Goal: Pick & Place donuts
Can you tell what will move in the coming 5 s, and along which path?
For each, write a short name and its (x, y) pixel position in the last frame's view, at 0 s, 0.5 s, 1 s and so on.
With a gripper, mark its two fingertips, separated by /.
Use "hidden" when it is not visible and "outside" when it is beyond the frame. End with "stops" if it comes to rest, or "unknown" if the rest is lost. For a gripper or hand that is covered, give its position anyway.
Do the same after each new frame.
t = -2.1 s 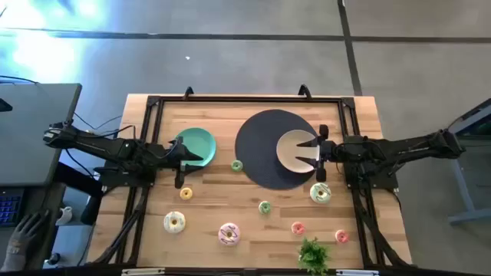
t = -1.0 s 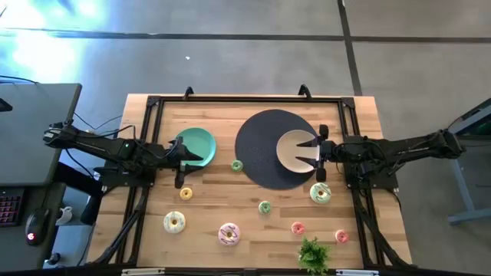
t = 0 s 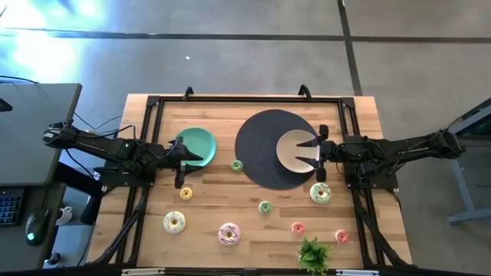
robot's left gripper: (204, 160)/(204, 167) (203, 162)/(203, 169) (203, 162)/(203, 169) (202, 169)/(201, 177) (201, 171)/(200, 178) (194, 177)/(195, 183) (201, 172)/(200, 180) (196, 176)/(197, 183) (182, 181)/(186, 187) (181, 186)/(185, 192) (183, 189)/(186, 196)
robot's right gripper: (296, 157)/(297, 146) (296, 157)/(297, 146) (296, 157)/(297, 146) (296, 157)/(297, 146) (296, 155)/(297, 144) (301, 130)/(306, 121) (302, 127)/(308, 119) (295, 134)/(301, 125) (285, 152)/(288, 142) stops

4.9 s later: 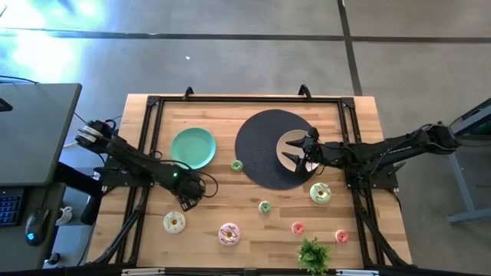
robot's left gripper: (182, 189)/(185, 195) (190, 195)/(191, 196) (193, 165)/(193, 165) (192, 144)/(194, 145) (188, 141)/(192, 144) (228, 146)/(231, 149) (235, 163)/(236, 167) (234, 159)/(237, 167) (236, 160)/(237, 164) (234, 153)/(234, 154) (213, 136)/(213, 136)
robot's right gripper: (282, 152)/(285, 143) (282, 152)/(285, 143) (281, 151)/(285, 142) (281, 153)/(284, 144) (281, 153)/(284, 144) (281, 155)/(283, 145) (281, 155)/(283, 146) (280, 157)/(282, 148) (280, 157)/(282, 148) (280, 158)/(282, 148) (279, 170)/(280, 161)

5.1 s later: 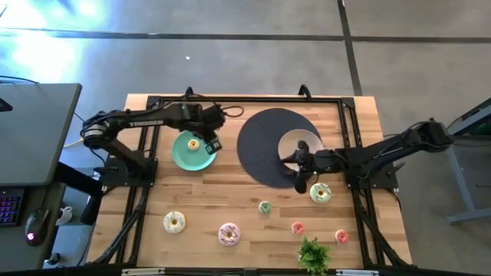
small green-frosted white donut: (265, 207) (265, 207) (265, 207) (265, 207) (265, 207) (265, 207) (264, 207) (253, 201) (222, 171) (204, 153) hidden
robot's left gripper: (212, 136)/(212, 137) (203, 139)/(204, 140) (199, 140)/(200, 141) (200, 137)/(205, 141) (212, 130)/(217, 134) (237, 132)/(241, 139) (239, 147)/(242, 155) (240, 157)/(243, 165) (241, 143)/(243, 152) (232, 134)/(235, 144) (232, 136)/(235, 145)
robot's right gripper: (278, 172)/(279, 163) (269, 186)/(269, 177) (268, 196)/(268, 187) (271, 196)/(270, 186) (270, 200)/(270, 191) (266, 204)/(266, 195) (264, 208)/(264, 199) (254, 205)/(254, 203) (220, 168)/(220, 167) (206, 148)/(207, 147) (207, 151)/(208, 147)

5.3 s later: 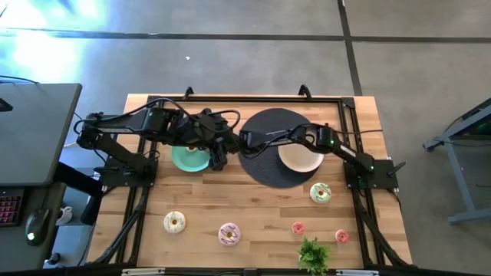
small pink donut: (341, 236) (341, 236) (341, 236) (341, 236) (341, 236) (341, 236) (341, 236) (340, 237) (334, 235) (300, 196) (266, 158)
robot's left gripper: (232, 136)/(235, 145) (232, 136)/(235, 146) (230, 151)/(233, 161) (228, 156)/(231, 167) (228, 157)/(231, 167) (228, 156)/(231, 166) (228, 156)/(231, 166) (228, 156)/(231, 166) (228, 156)/(231, 166) (232, 154)/(235, 164) (231, 151)/(235, 162)
robot's right gripper: (207, 151)/(209, 144) (223, 150)/(224, 141) (282, 169)/(282, 160) (325, 198)/(326, 190) (344, 227)/(345, 219) (344, 238)/(343, 230) (340, 237)/(339, 229) (341, 237)/(340, 232) (338, 237)/(338, 235) (308, 199)/(308, 199) (263, 150)/(263, 150)

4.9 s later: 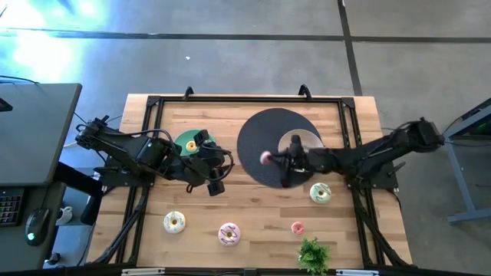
small pink donut: (266, 158) hidden hidden hidden hidden (204, 155) stops
robot's left gripper: (231, 153)/(235, 163) (223, 139)/(228, 150) stops
robot's right gripper: (267, 156)/(267, 156) (231, 150)/(231, 150) (203, 154)/(203, 153) (202, 156)/(203, 152) (206, 161)/(208, 154) (219, 159)/(220, 151) (287, 201)/(284, 192) (301, 233)/(299, 225) (300, 233)/(298, 225) (296, 232)/(294, 225) (292, 225)/(292, 222)

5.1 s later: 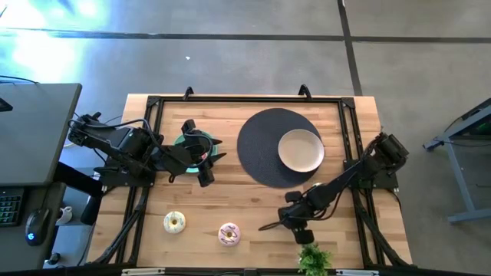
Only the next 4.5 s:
small pink donut: hidden (252, 195) (216, 155) hidden hidden hidden (206, 159) stops
robot's left gripper: (222, 142)/(226, 153) (222, 139)/(226, 149) (218, 134)/(222, 144) (217, 133)/(221, 144) (217, 134)/(221, 145) (217, 135)/(222, 145) (217, 135)/(222, 146) (217, 135)/(222, 146) (217, 134)/(222, 145) (218, 132)/(223, 142)
robot's right gripper: (291, 223)/(291, 222) (253, 198)/(253, 198) (215, 156)/(215, 156) (200, 159)/(200, 159) (203, 163)/(204, 159) (207, 162)/(208, 156) (267, 162)/(267, 155) (313, 176)/(314, 170) (327, 186)/(328, 180) (323, 189)/(325, 185)

